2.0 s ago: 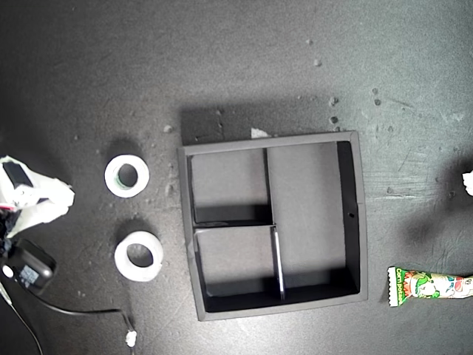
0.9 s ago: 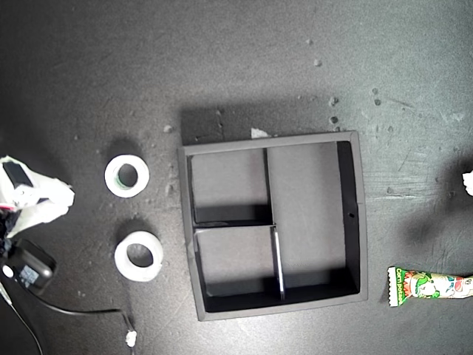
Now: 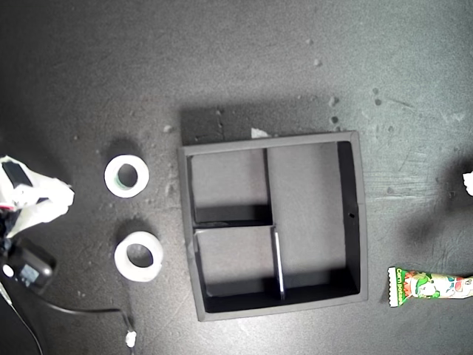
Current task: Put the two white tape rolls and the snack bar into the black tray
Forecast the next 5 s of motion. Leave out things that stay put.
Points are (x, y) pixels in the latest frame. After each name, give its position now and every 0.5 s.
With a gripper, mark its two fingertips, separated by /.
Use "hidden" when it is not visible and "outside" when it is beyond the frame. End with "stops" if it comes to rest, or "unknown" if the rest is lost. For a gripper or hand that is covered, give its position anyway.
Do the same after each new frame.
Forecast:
small white tape roll: (126, 176) (126, 176) (126, 176) (126, 176) (126, 176) (126, 176) (127, 181) (145, 186) (234, 245) (254, 262) (245, 270)
robot's left gripper: (53, 199)/(53, 199) (64, 181)/(65, 179) (125, 193)/(125, 192) (108, 197)/(115, 189) (110, 193)/(123, 179) (108, 198)/(119, 186) (112, 190)/(118, 183) (131, 193)/(133, 191) (213, 249)/(215, 248) (233, 273)/(235, 271) (227, 288)/(238, 281)
robot's right gripper: (467, 188)/(466, 187) (458, 176)/(458, 175) (435, 170)/(435, 170) (434, 155)/(434, 154) (434, 163)/(434, 163) (434, 164)/(434, 164) (434, 168)/(434, 168) (441, 133)/(441, 133) (461, 245)/(461, 245) (455, 326)/(455, 325) (458, 317)/(446, 280)

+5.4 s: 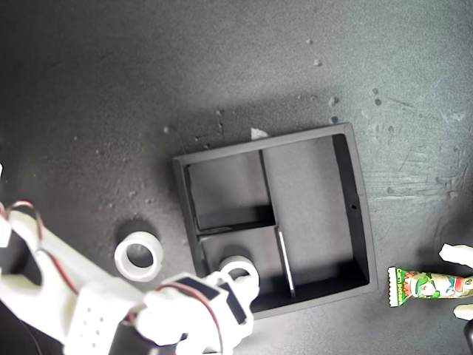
large white tape roll: (139, 256) (139, 256) (139, 256) (141, 257) (139, 258) (127, 235) (190, 200) (230, 197) (241, 198) stops
green wrapped snack bar: (457, 286) (456, 292) (457, 287) (455, 280) (454, 265) (447, 257) (386, 194) (330, 196) (309, 205) stops
robot's left gripper: (220, 298)/(230, 292) (107, 287)/(116, 275) (113, 290)/(123, 277) (127, 271)/(138, 257) (126, 270)/(130, 265) (115, 250)/(116, 248) (173, 200)/(175, 199) (215, 216)/(217, 214) (213, 220)/(219, 215) (133, 196)/(133, 195) (63, 191)/(64, 191)
robot's right gripper: (458, 320)/(446, 280) (455, 304)/(452, 295) (460, 294)/(460, 291) (453, 291)/(453, 288) (448, 265)/(448, 262) (444, 268)/(443, 266) (369, 199)/(367, 199) (345, 226)/(322, 226) (364, 247)/(331, 244) (437, 203)/(435, 199) outside

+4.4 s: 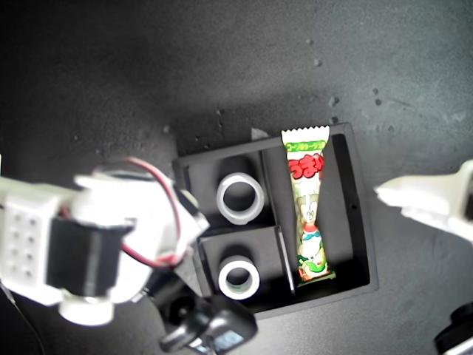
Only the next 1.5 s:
robot's left gripper: (167, 215)/(168, 215) (59, 187)/(59, 187) (67, 192)/(67, 191) (58, 188)/(59, 185)
robot's right gripper: (395, 214)/(385, 203) outside (447, 177)/(447, 177) (458, 172)/(457, 171)

